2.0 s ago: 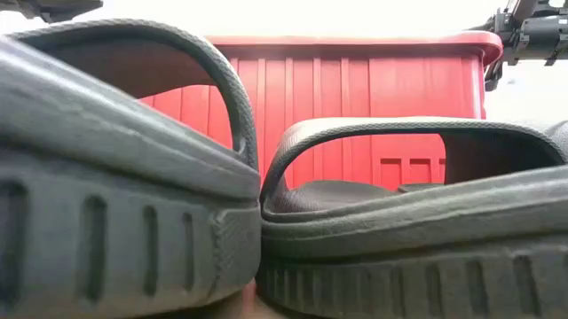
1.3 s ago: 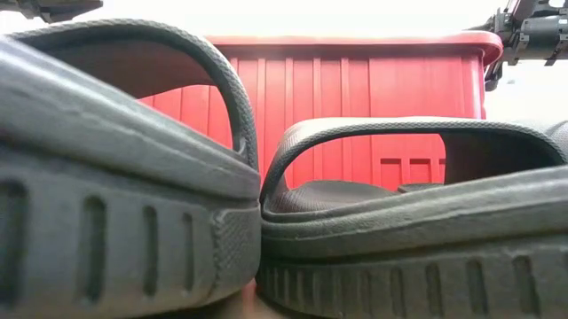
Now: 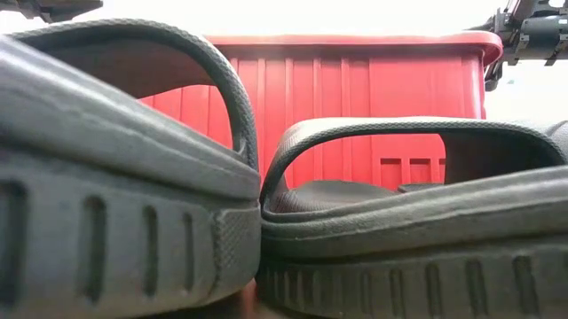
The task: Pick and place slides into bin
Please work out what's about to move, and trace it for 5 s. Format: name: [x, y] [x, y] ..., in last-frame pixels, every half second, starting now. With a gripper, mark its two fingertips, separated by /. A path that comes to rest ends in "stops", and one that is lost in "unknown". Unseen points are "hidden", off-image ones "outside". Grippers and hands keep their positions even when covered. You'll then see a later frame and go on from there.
right gripper: [448, 38]/[456, 41] [444, 30]/[454, 33] [448, 20]/[457, 25] outside outside outside outside outside outside outside outside

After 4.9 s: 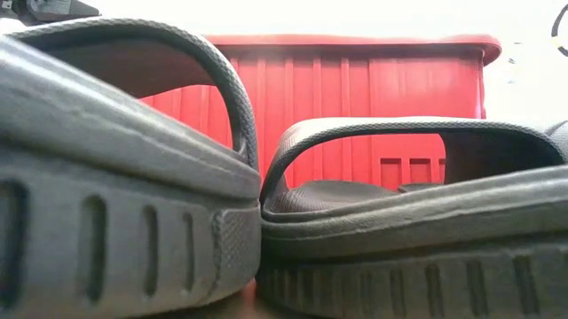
dark gray slide: hidden hidden hidden [510, 1] [431, 4] [397, 6] hidden hidden hidden hidden hidden
right gripper: outside outside outside outside outside outside [357, 31]/[367, 35] [357, 40]/[368, 43] [358, 55]/[370, 58] [359, 69]/[372, 72] [365, 81]/[379, 83]

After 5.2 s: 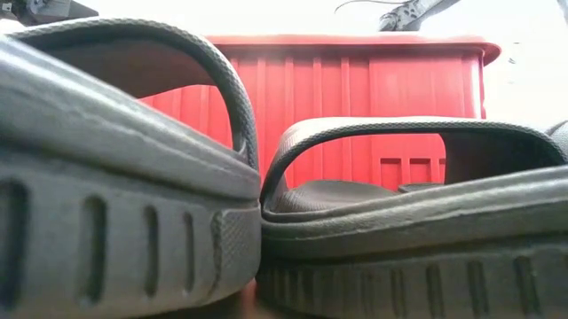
right gripper: [369, 84]/[382, 87] [373, 90]/[392, 92] [367, 90]/[404, 92] [372, 84]/[408, 86] [388, 43]/[414, 44] [451, 7]/[455, 5] outside [539, 62]/[566, 73] outside outside outside

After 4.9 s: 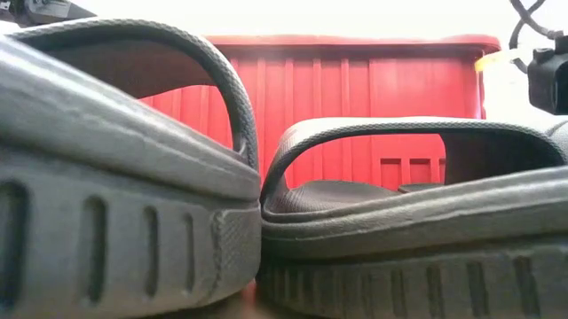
dark gray slide: hidden hidden [543, 43] [483, 30] [407, 14] [351, 16] hidden hidden hidden hidden hidden
right gripper: outside outside outside outside outside outside [326, 55]/[339, 57] [315, 80]/[328, 82] [315, 90]/[328, 92] [321, 96]/[334, 97] [327, 101]/[340, 103]

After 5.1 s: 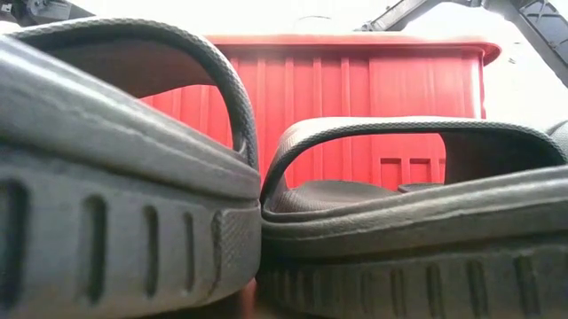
left gripper: [97, 17]/[91, 16] [97, 17]/[91, 16] [97, 17]/[91, 16] [98, 16]/[91, 15] [100, 11]/[93, 11] [102, 6]/[95, 6] outside outside outside outside outside
right gripper: [328, 102]/[342, 104] [335, 108]/[355, 110] [328, 108]/[366, 110] [328, 84]/[366, 87] outside outside outside outside outside [461, 7]/[468, 5] outside

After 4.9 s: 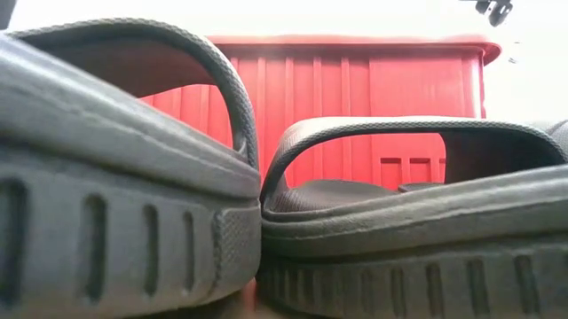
dark gray slide: [515, 182] [515, 182] [515, 182] [515, 182] [524, 165] [547, 123] hidden hidden [240, 7] [252, 21] [279, 27]
gray slide with grooved sole: [422, 222] [422, 222] [422, 222] [422, 222] [424, 222] [432, 223] stops
left gripper: outside outside [404, 64]/[566, 4] [386, 120]/[524, 108] [401, 144]/[513, 135] [428, 148]/[507, 141] outside outside outside [243, 22]/[254, 19] [263, 40]/[273, 35]

